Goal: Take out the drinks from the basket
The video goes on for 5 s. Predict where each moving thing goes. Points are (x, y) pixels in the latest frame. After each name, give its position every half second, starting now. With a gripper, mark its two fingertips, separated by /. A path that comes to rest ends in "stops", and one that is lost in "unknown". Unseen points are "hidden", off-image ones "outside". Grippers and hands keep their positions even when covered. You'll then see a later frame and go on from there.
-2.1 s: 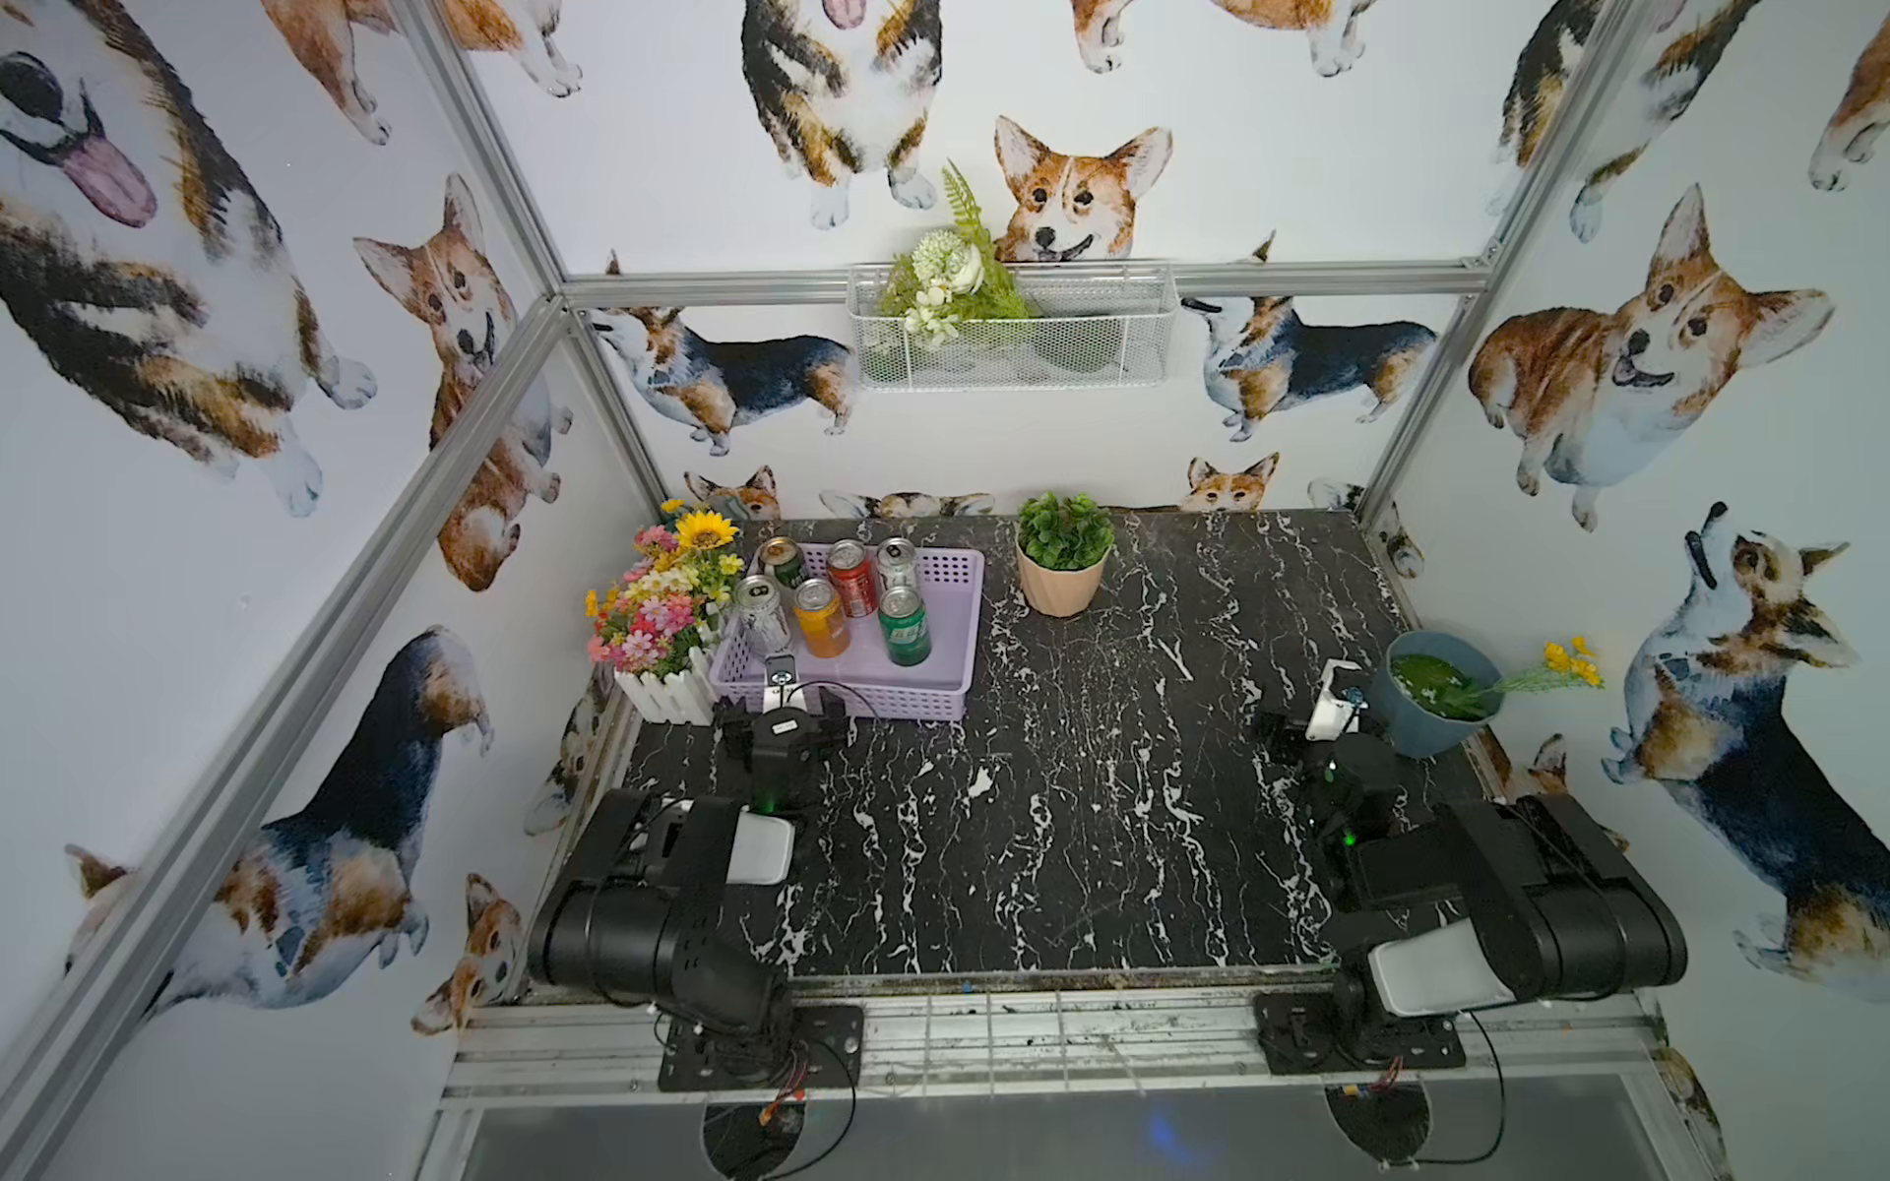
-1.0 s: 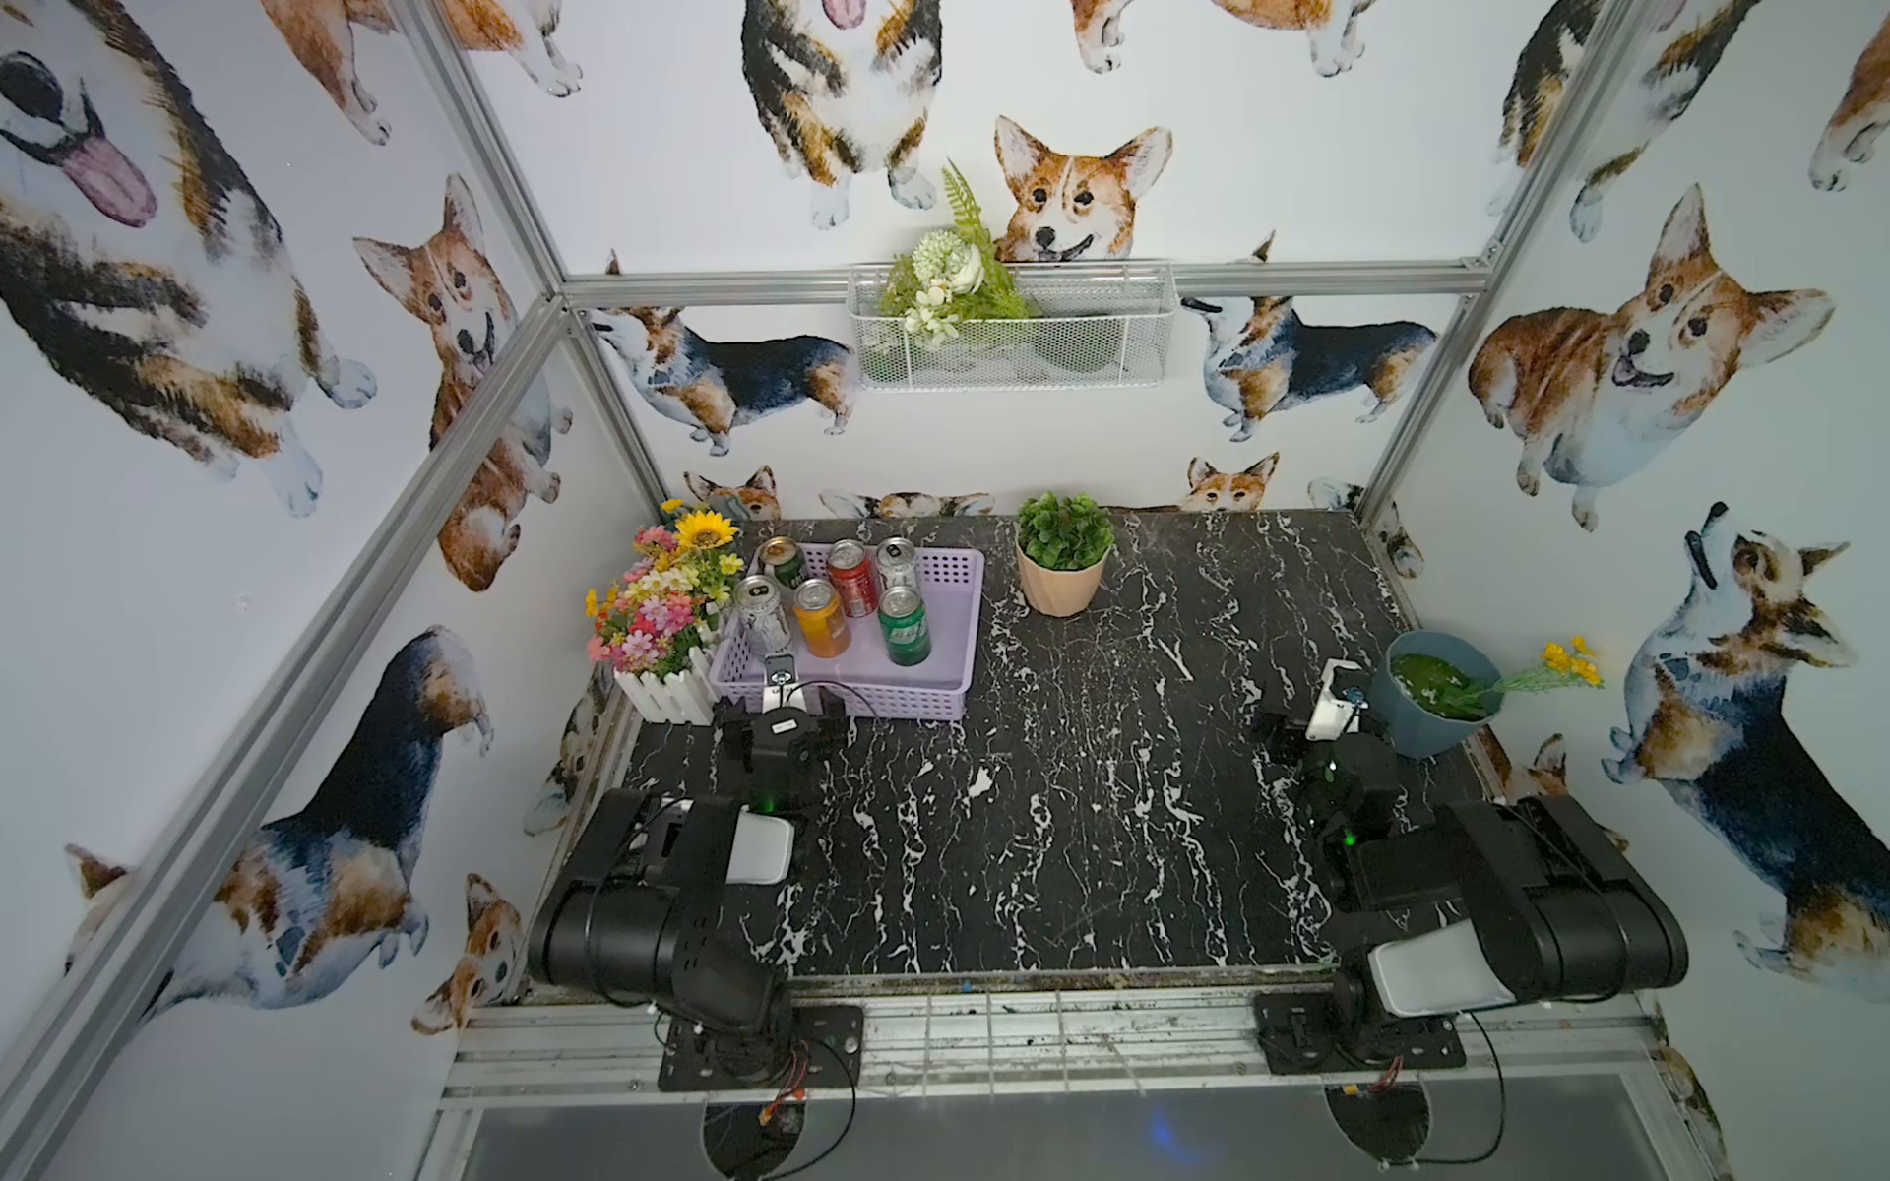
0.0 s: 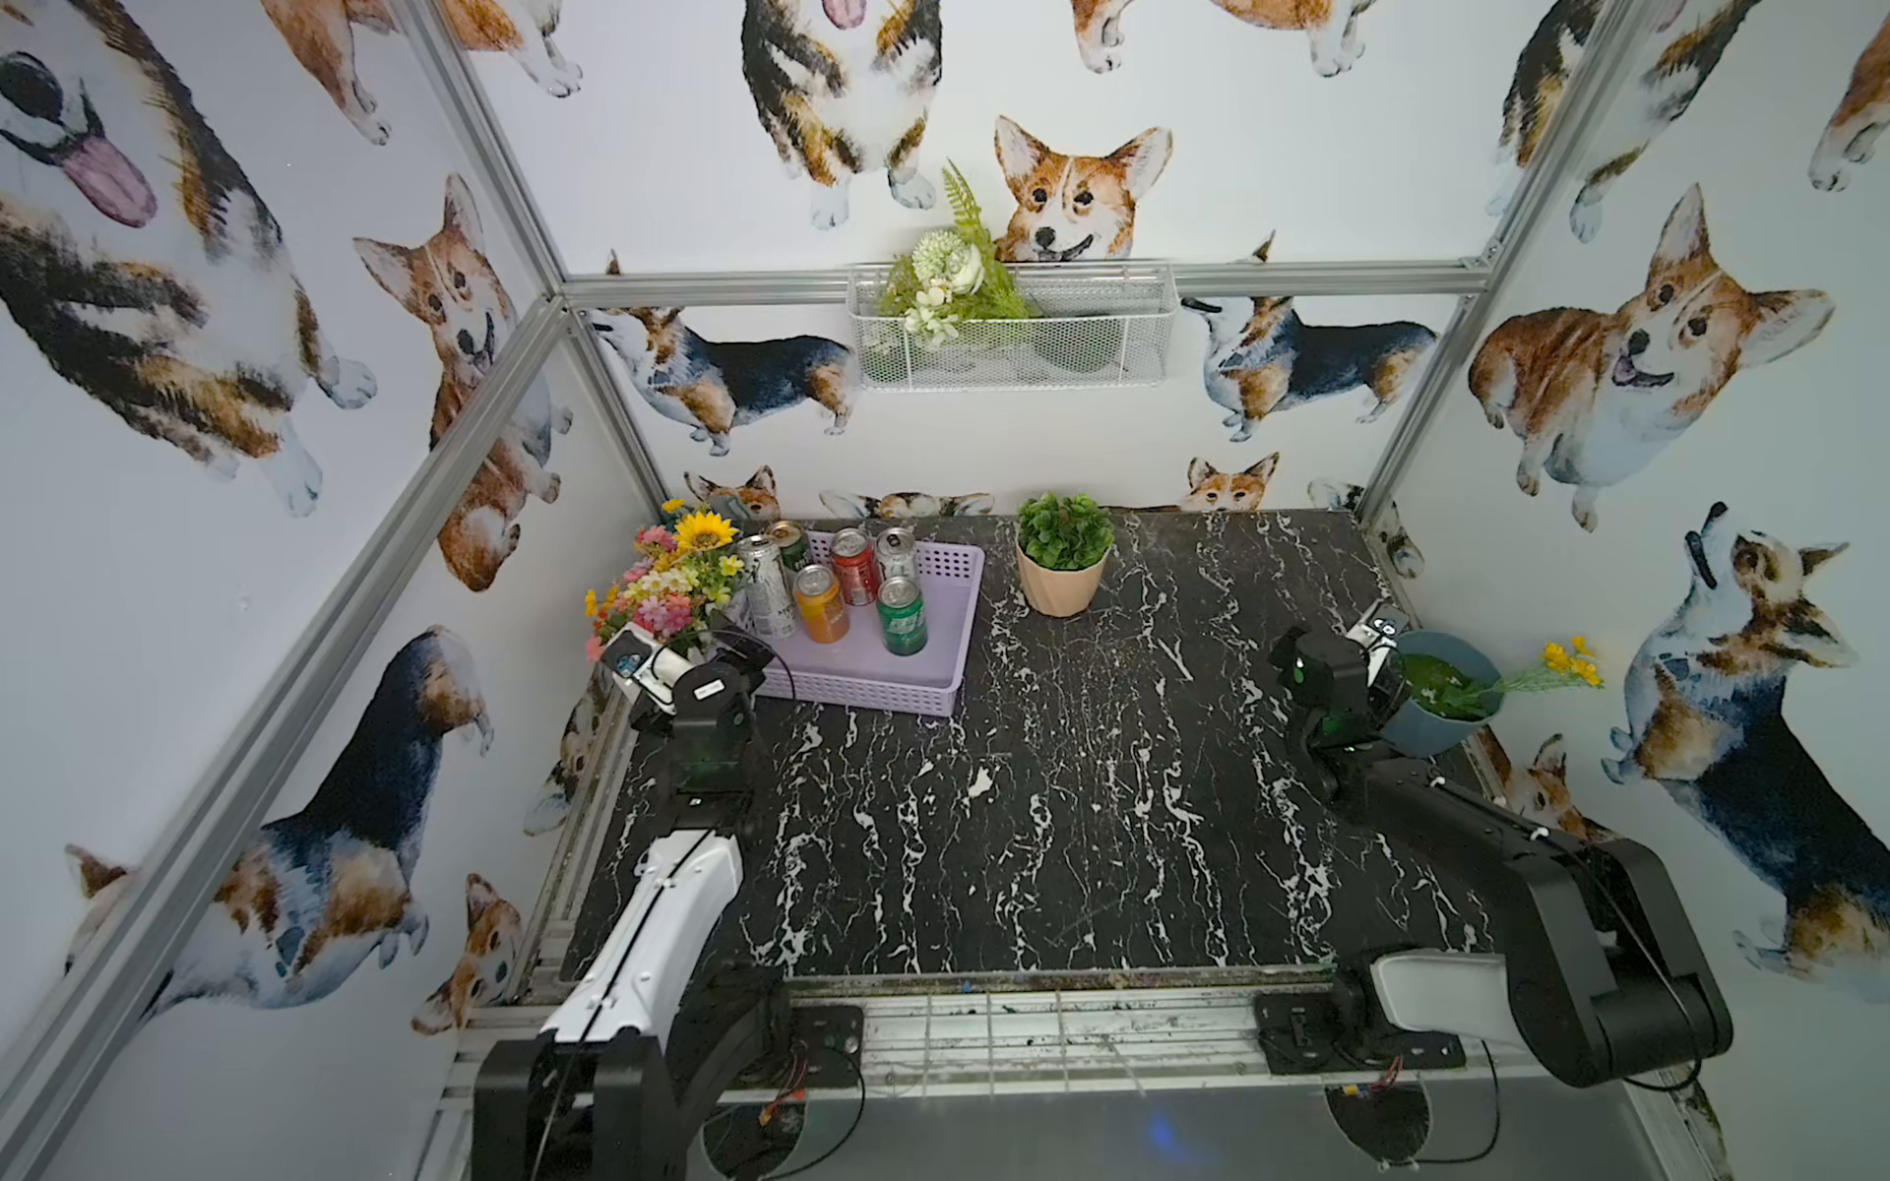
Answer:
purple plastic basket: (856, 626) (856, 626) (856, 626) (856, 626) (856, 626) (856, 626) (861, 628) (874, 637) (901, 662) (931, 693) (955, 714)
green soda can: (901, 614) (901, 614) (901, 614) (901, 614) (901, 614) (901, 614) (907, 617) (922, 625) (954, 653) (982, 681) (1002, 700)
orange soda can: (821, 602) (821, 602) (821, 602) (821, 602) (821, 602) (821, 602) (826, 607) (838, 619) (865, 647) (891, 679) (911, 700)
red soda can: (854, 567) (854, 567) (854, 567) (854, 567) (854, 567) (854, 567) (857, 569) (868, 578) (894, 605) (917, 634) (934, 652)
tall silver can: (768, 588) (768, 588) hidden (768, 588) (768, 588) (768, 588) hidden hidden (813, 642) (833, 674) (846, 691)
tall silver can: (898, 564) (898, 564) (898, 564) (898, 564) (898, 564) (898, 564) (903, 568) (916, 578) (944, 603) (968, 634) (988, 652)
gold-topped green and white can: (789, 558) (789, 558) hidden (789, 558) (789, 558) (789, 558) (791, 562) (800, 573) (826, 603) (848, 634) (861, 654)
left gripper: (718, 614)/(774, 647) (765, 566)/(805, 606) (794, 540)/(825, 579) (802, 549)/(831, 593) (797, 549)/(824, 599) (800, 549)/(827, 596) (802, 550)/(828, 598) (804, 554)/(831, 601) (810, 564)/(835, 608) (812, 577)/(832, 621) (811, 583)/(829, 624)
right gripper: (1276, 658)/(1308, 626) (1168, 652)/(1185, 615) (1018, 651)/(1028, 613) (957, 641)/(964, 598) (957, 632)/(960, 576) (957, 635)/(963, 588) (958, 642)/(975, 626) (975, 652)/(990, 644) (1005, 680)/(1023, 674) (1040, 711)/(1058, 705) (1064, 731)/(1085, 725)

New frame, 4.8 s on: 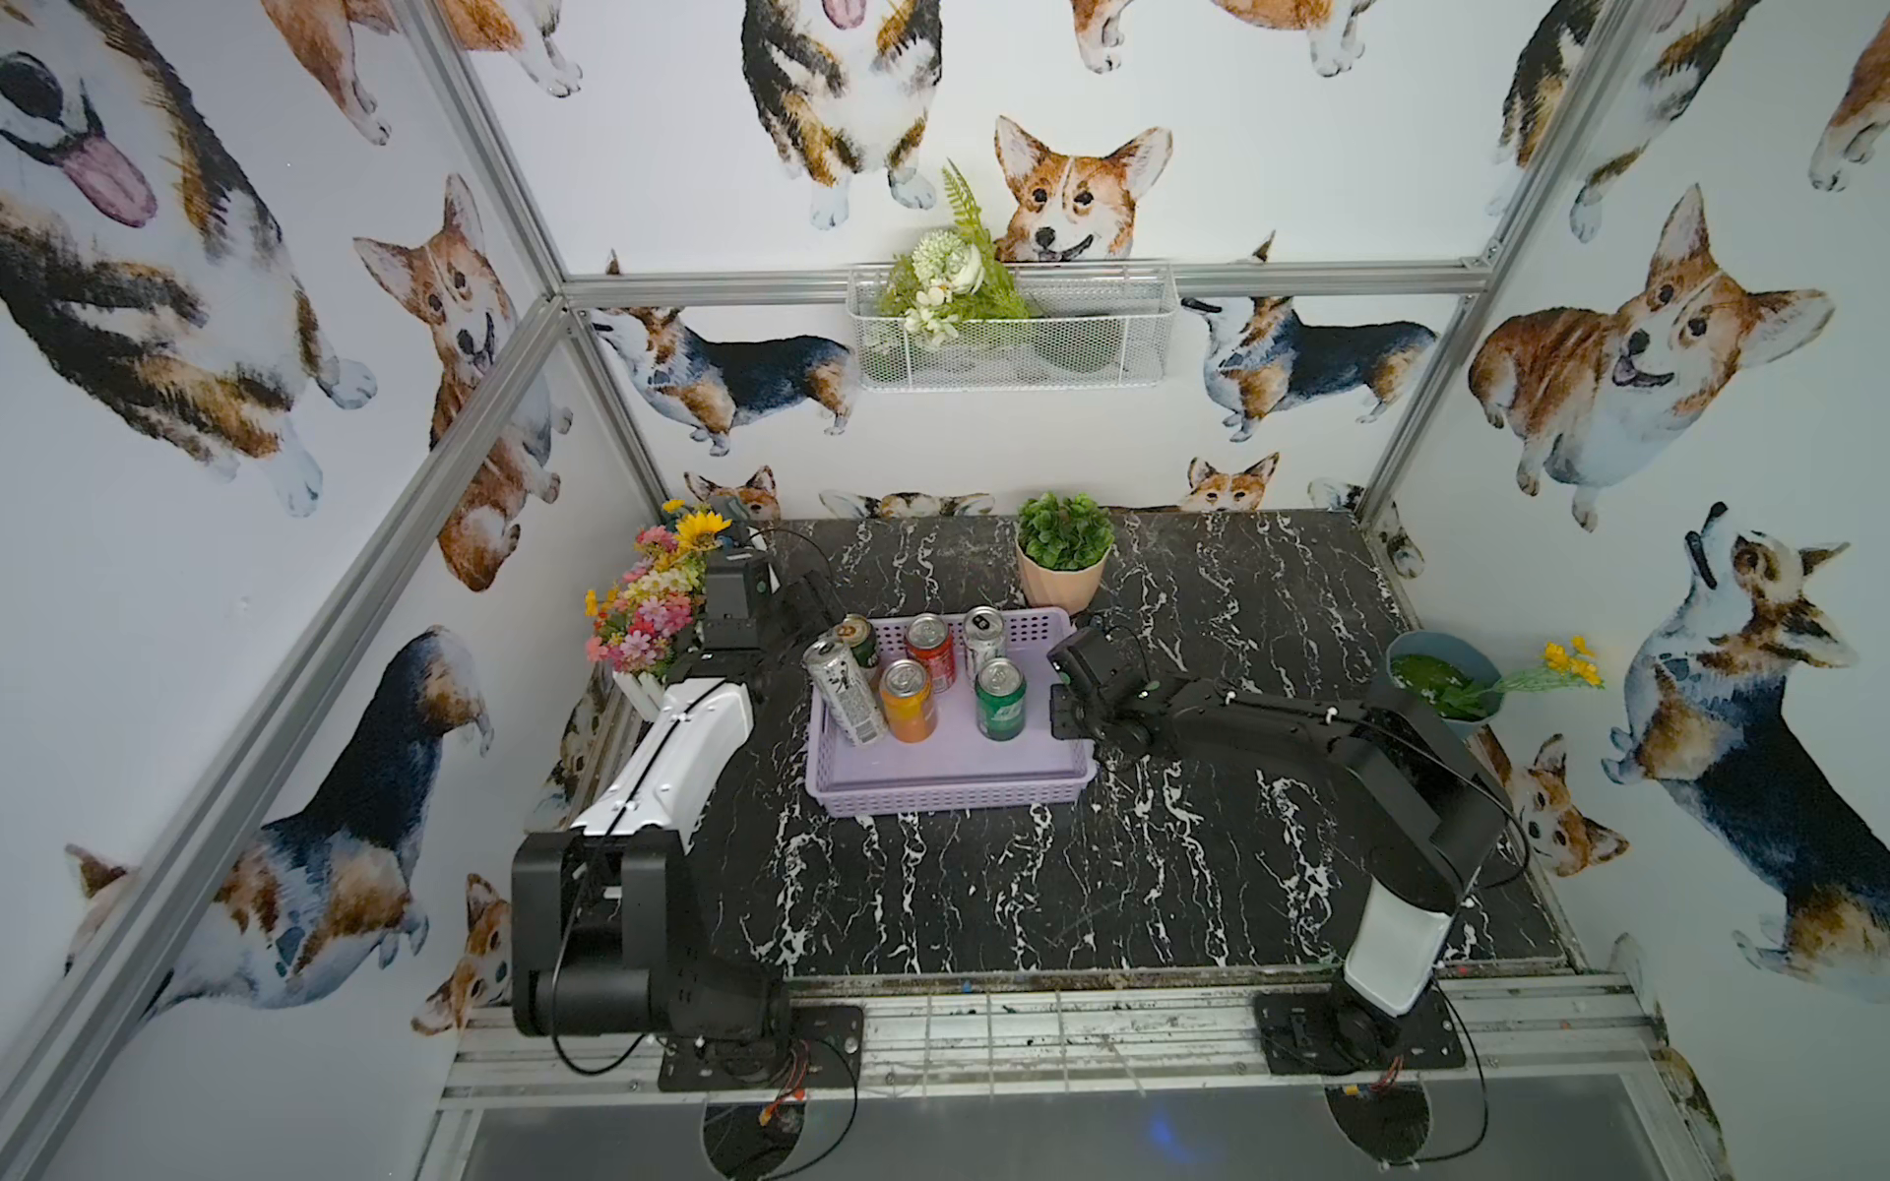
green soda can: (998, 697) (1010, 706) (1010, 706) (1010, 706) (1010, 706) (1028, 706) (1129, 630) (1155, 644) stops
left gripper: (812, 582)/(830, 623) (809, 585)/(827, 626) (805, 583)/(825, 626) (803, 582)/(824, 626) (806, 584)/(826, 628) (806, 585)/(827, 629) (806, 585)/(827, 629) (836, 579)/(862, 629) (838, 599)/(880, 658) (833, 590)/(874, 647) (833, 617)/(880, 650)
right gripper: (1060, 729)/(1081, 723) (1072, 735)/(1093, 729) (1047, 718)/(1052, 687) (1005, 713)/(1010, 664) (997, 719)/(1003, 678) (1016, 721)/(1022, 683) (1112, 644)/(1120, 606) (1134, 655)/(1149, 617) (1130, 657)/(1148, 612) (1122, 629)/(1131, 585) (1080, 635)/(1085, 592)

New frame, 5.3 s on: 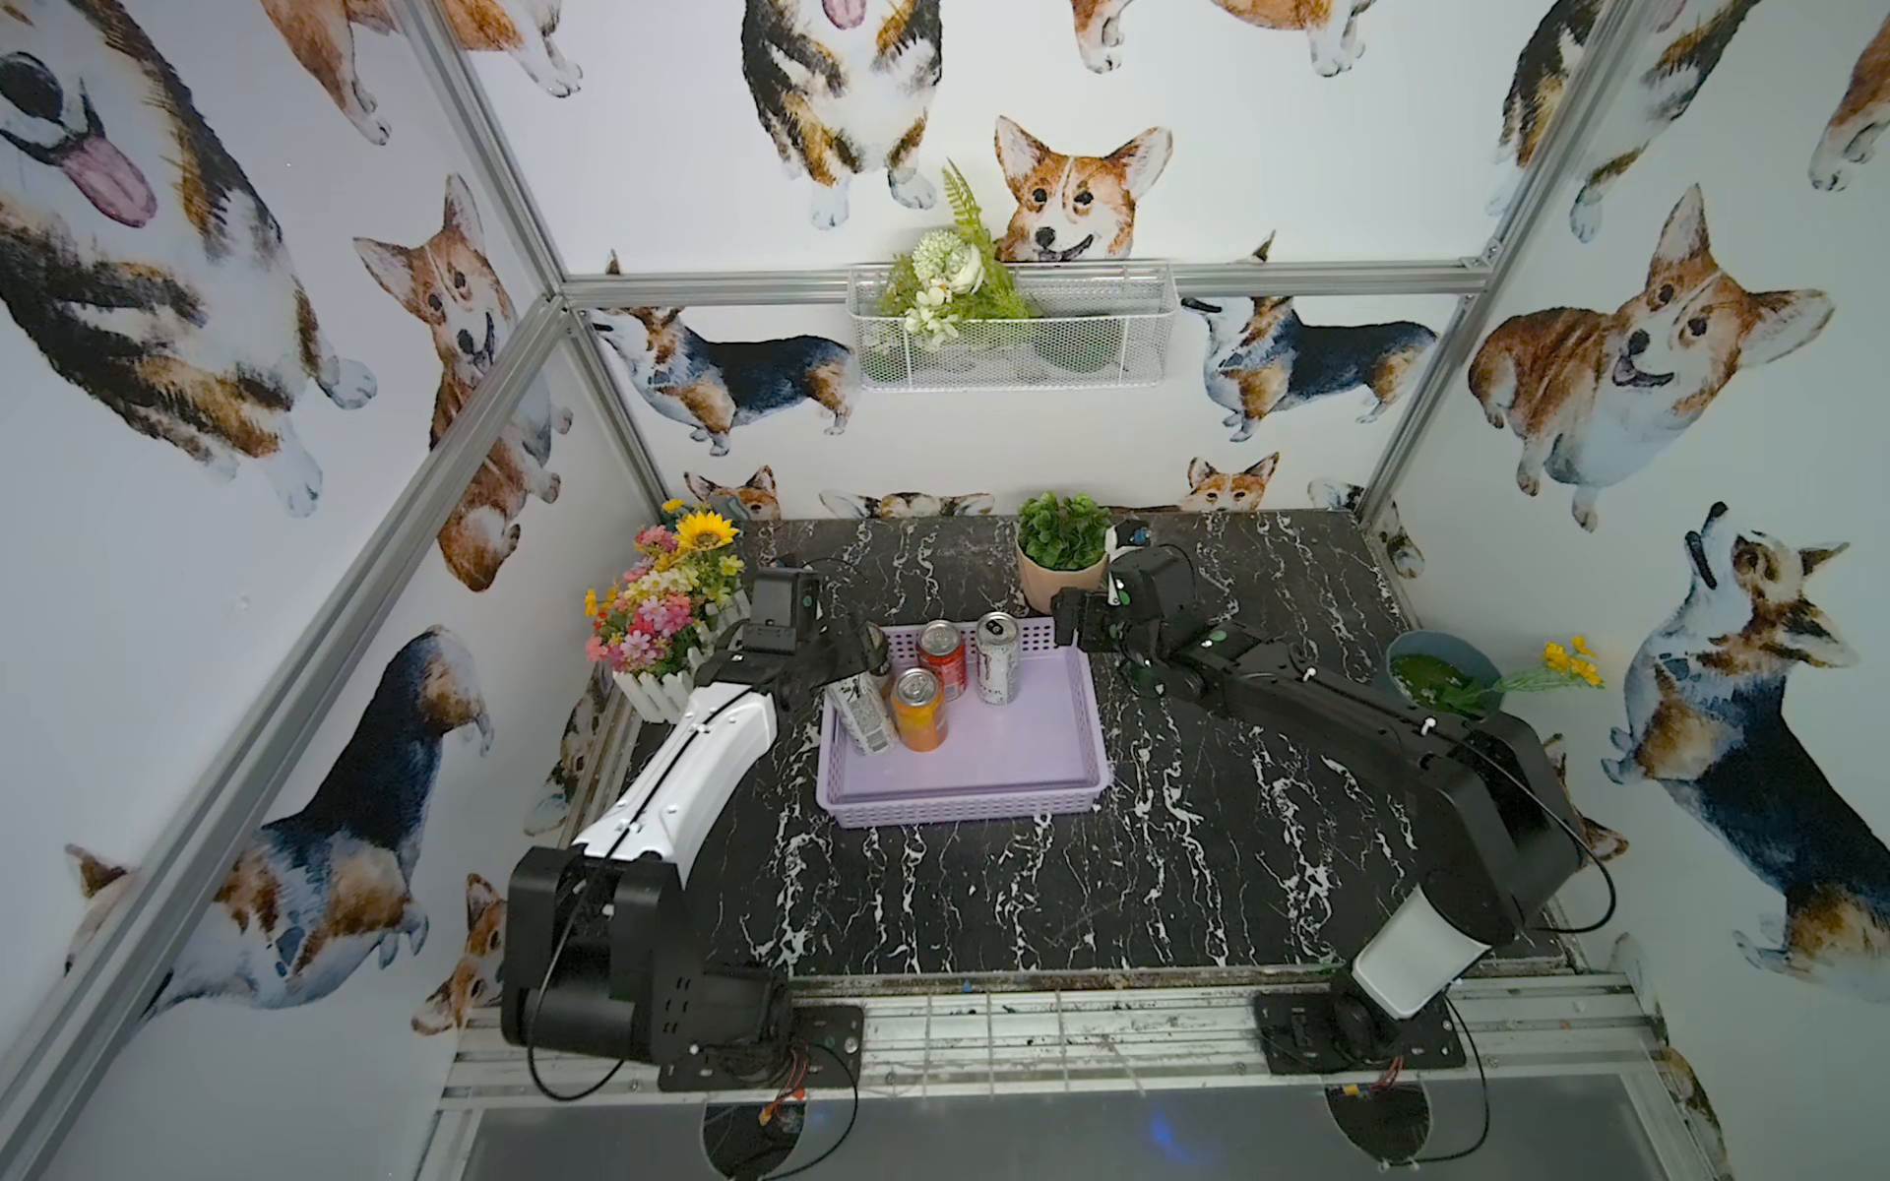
tall silver can: (854, 697) (855, 697) (860, 687) (862, 667) hidden (794, 650) stops
left gripper: (833, 632)/(883, 653) (828, 665)/(883, 666) (836, 669)/(883, 660) (815, 640)/(865, 632) (765, 622)/(820, 616) (765, 636)/(819, 630) (762, 644)/(827, 638) (762, 616)/(829, 616) (770, 594)/(833, 602) (786, 599)/(838, 619) (803, 603)/(843, 637)
right gripper: (1057, 638)/(1060, 596) (1071, 643)/(1074, 600) (1081, 647)/(1084, 602) (1083, 647)/(1086, 602) (1099, 648)/(1103, 602) (1117, 650)/(1125, 602) (1119, 650)/(1128, 602) (1050, 641)/(1058, 597) (989, 636)/(995, 595) (989, 647)/(997, 608) (989, 657)/(998, 621)

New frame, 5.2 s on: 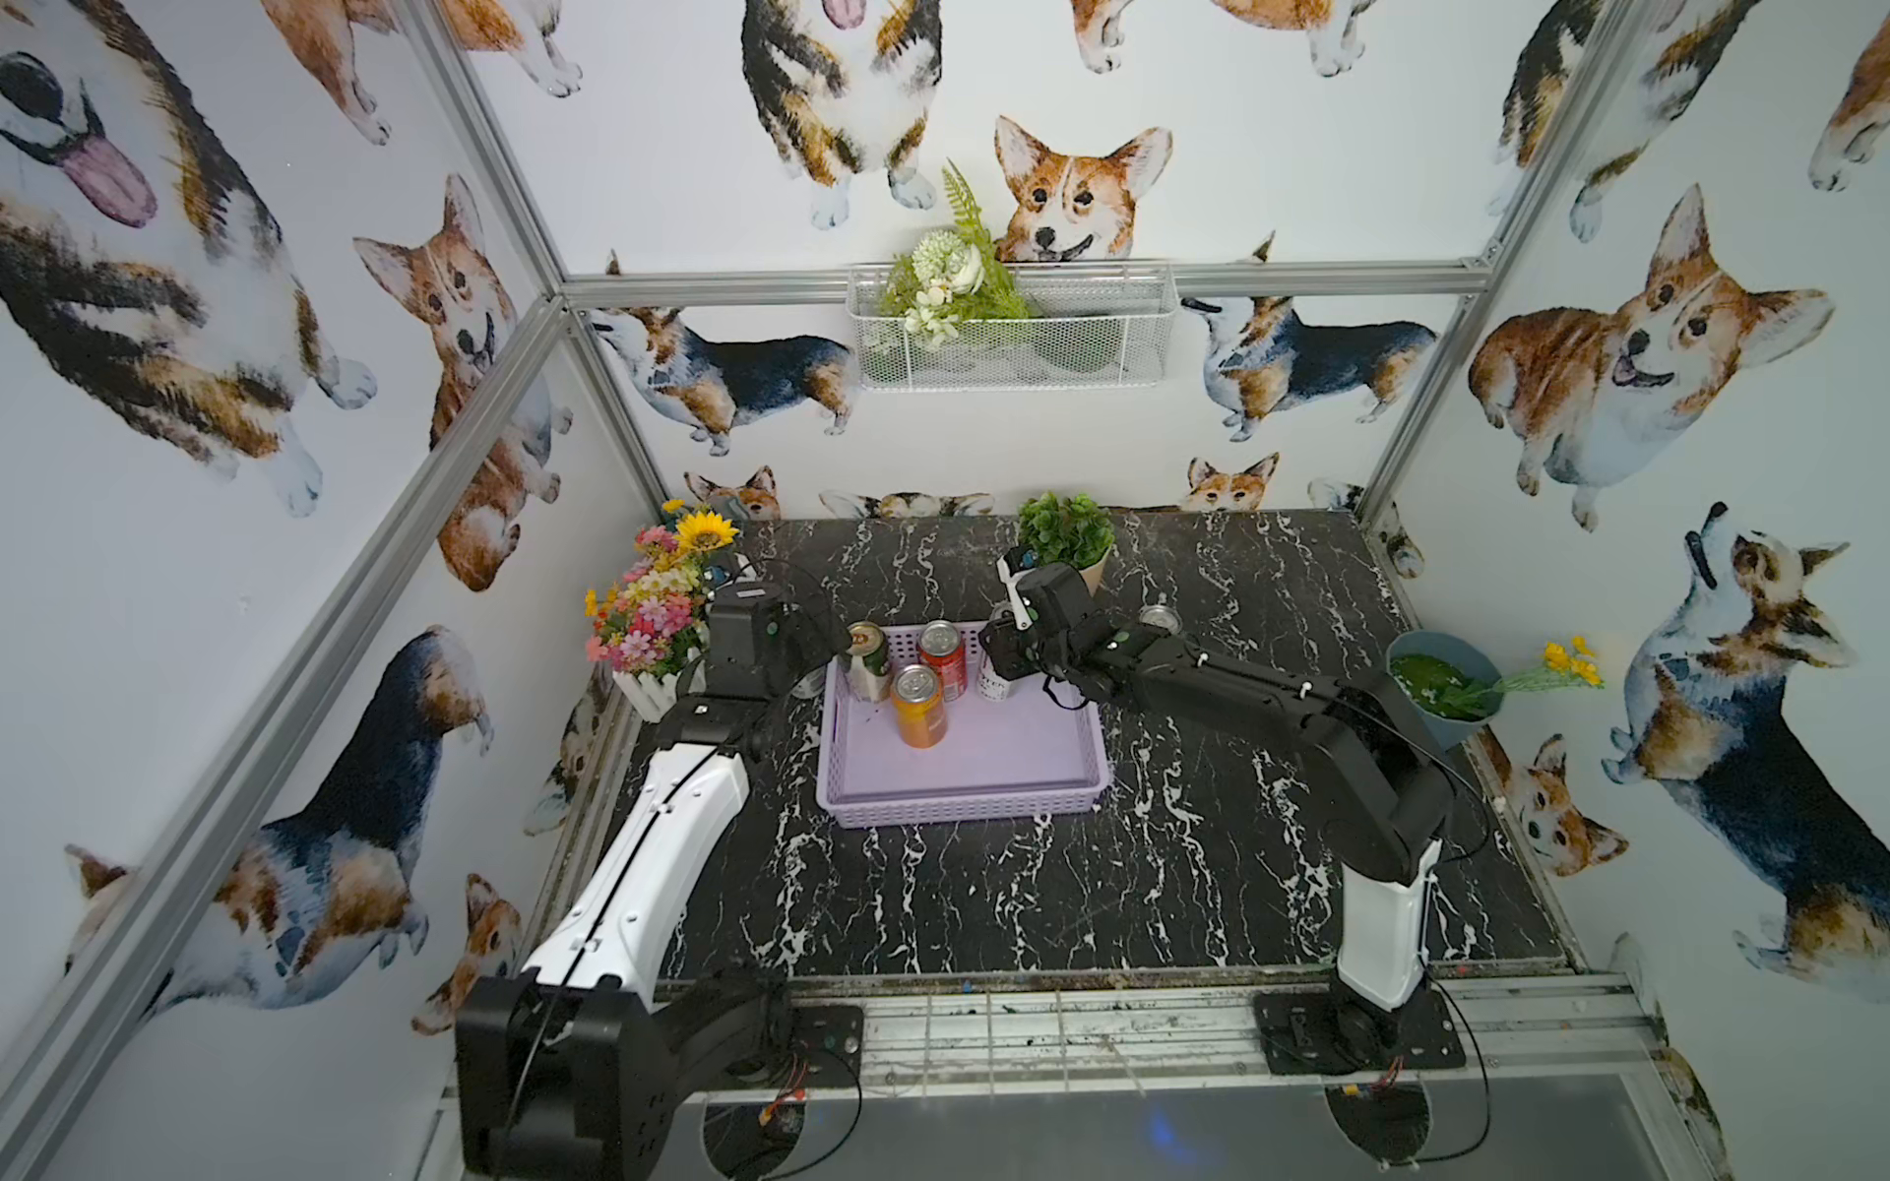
orange soda can: (918, 703) (918, 703) (918, 703) (918, 703) (918, 703) (918, 703) (918, 703) (920, 704) (933, 690) (1060, 671) (1146, 759)
tall silver can: (1001, 653) (1102, 621) (1161, 671) (1175, 697) stops
left gripper: (809, 605)/(845, 644) (834, 603)/(874, 652) (858, 610)/(894, 655) (872, 616)/(904, 657) (882, 627)/(918, 660) (892, 679)/(952, 671) (895, 703)/(960, 697) (896, 704)/(956, 700) (910, 690)/(966, 688) (1048, 670)/(1088, 663) (1132, 753)/(1182, 769)
right gripper: (989, 661)/(998, 626) (1096, 632)/(1107, 594) (1145, 681)/(1170, 649) (1149, 707)/(1192, 676) (1144, 705)/(1196, 671) (1154, 679)/(1172, 635) (1152, 682)/(1170, 638) (1152, 684)/(1170, 639) (1152, 685)/(1170, 641) (1200, 660)/(1219, 616) (1261, 641)/(1288, 599)

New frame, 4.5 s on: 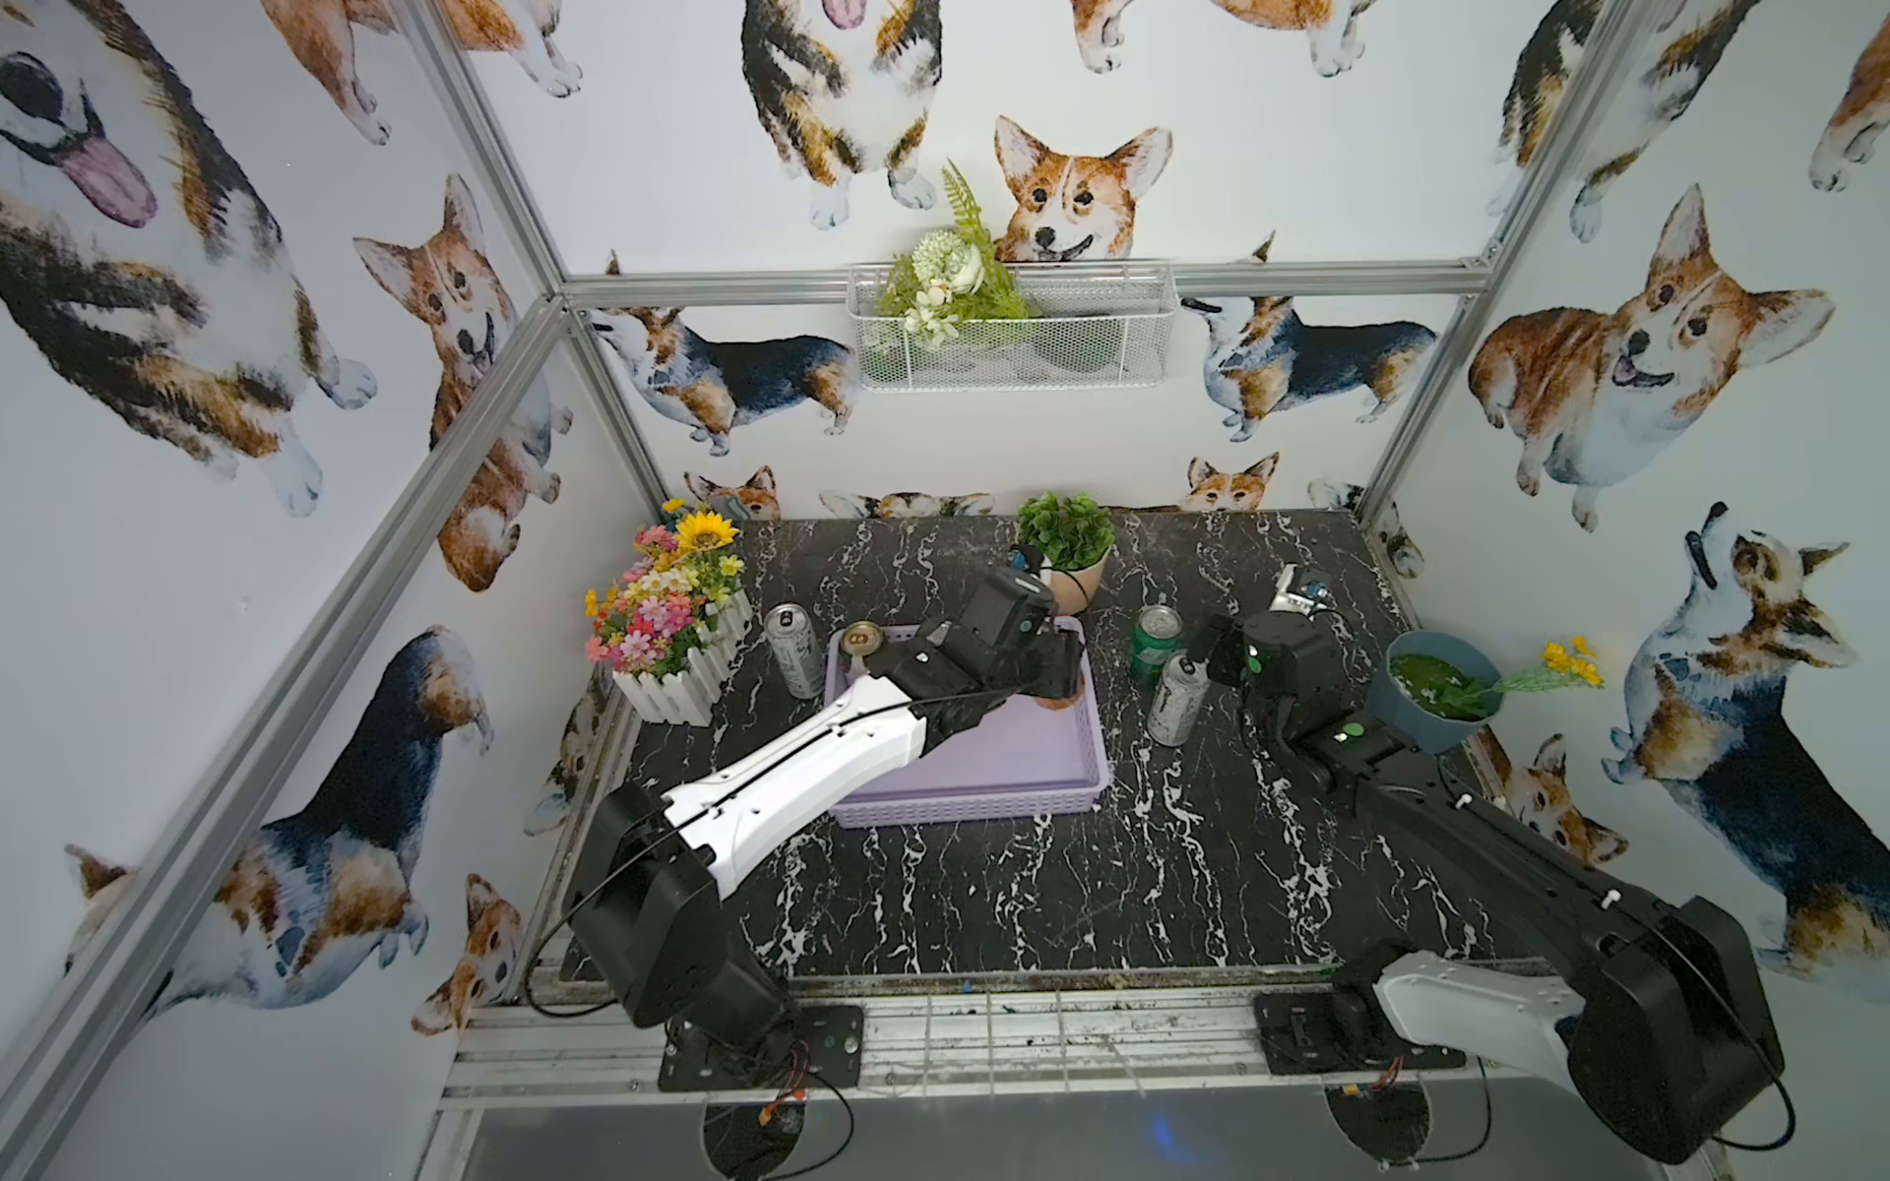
orange soda can: (1054, 664) (1146, 759) (1154, 765) stops
red soda can: hidden (942, 658) (942, 658) (942, 658) (942, 658) (942, 658) (942, 658) (942, 658) (942, 654) (987, 635) (1095, 702)
left gripper: (1043, 664)/(1081, 655) (1131, 753)/(1181, 768) (1139, 755)/(1197, 782) (1140, 735)/(1199, 768) (1029, 669)/(1067, 711) (905, 626)/(927, 676) (875, 628)/(896, 679) stops
right gripper: (1196, 661)/(1214, 617) (1261, 641)/(1288, 599) (1267, 645)/(1294, 601) (1265, 643)/(1292, 599) (1149, 656)/(1153, 607) (992, 675)/(979, 625) (931, 681)/(923, 634) (929, 682)/(925, 639) (935, 678)/(932, 636) (984, 661)/(976, 622) (1088, 731)/(1090, 693)

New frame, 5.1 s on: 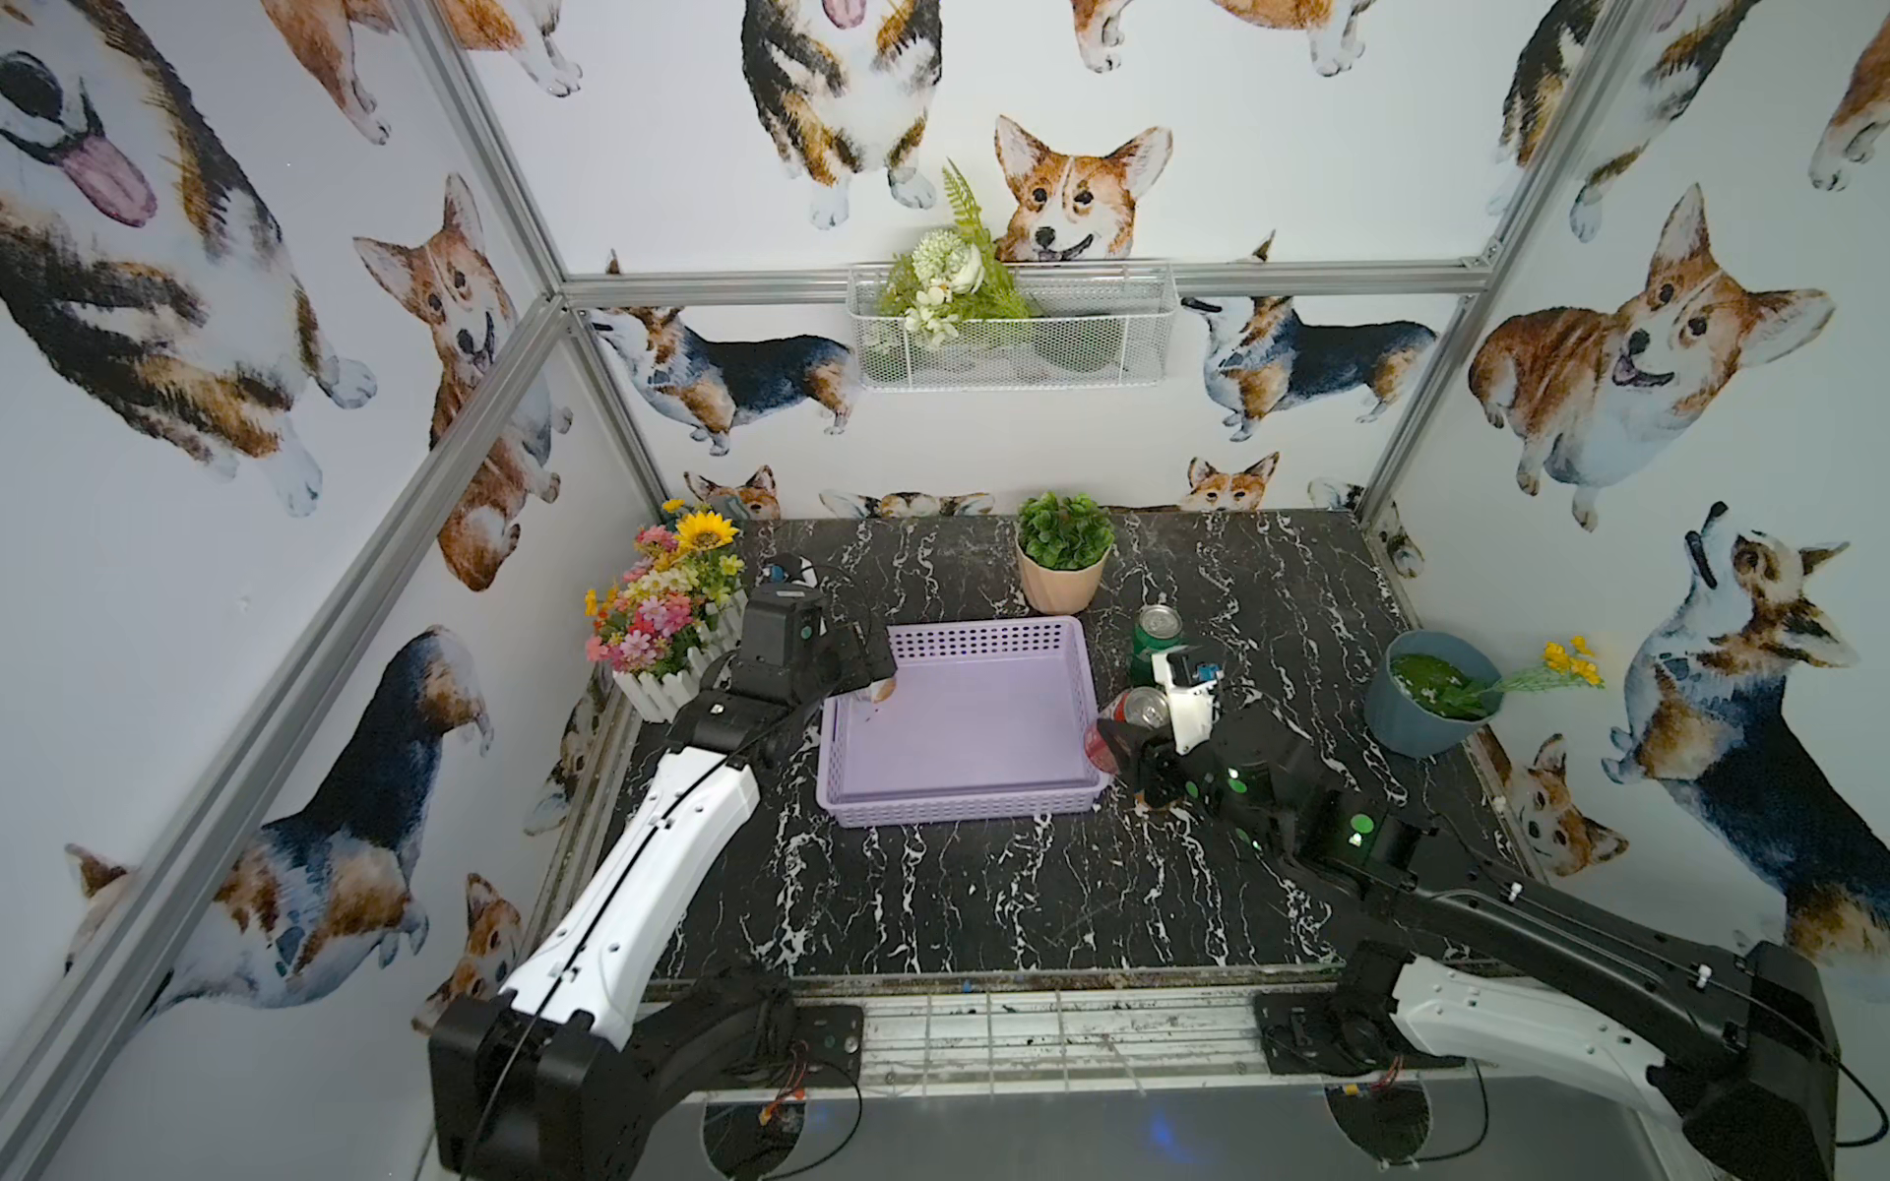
red soda can: (1128, 729) (1128, 778) (1119, 787) (1125, 836) stops
left gripper: (871, 623)/(892, 673) (880, 623)/(901, 673) (885, 621)/(906, 671) (892, 623)/(916, 670) (892, 626)/(916, 676) (892, 626)/(916, 676) (869, 658)/(920, 676) stops
right gripper: (1119, 759)/(1125, 720) (1119, 807)/(1130, 771) (1112, 815)/(1124, 779) (1110, 847)/(1143, 815) (1105, 839)/(1143, 806) (1101, 833)/(1146, 797) (1104, 812)/(1104, 763) (1108, 800)/(1090, 747) stops

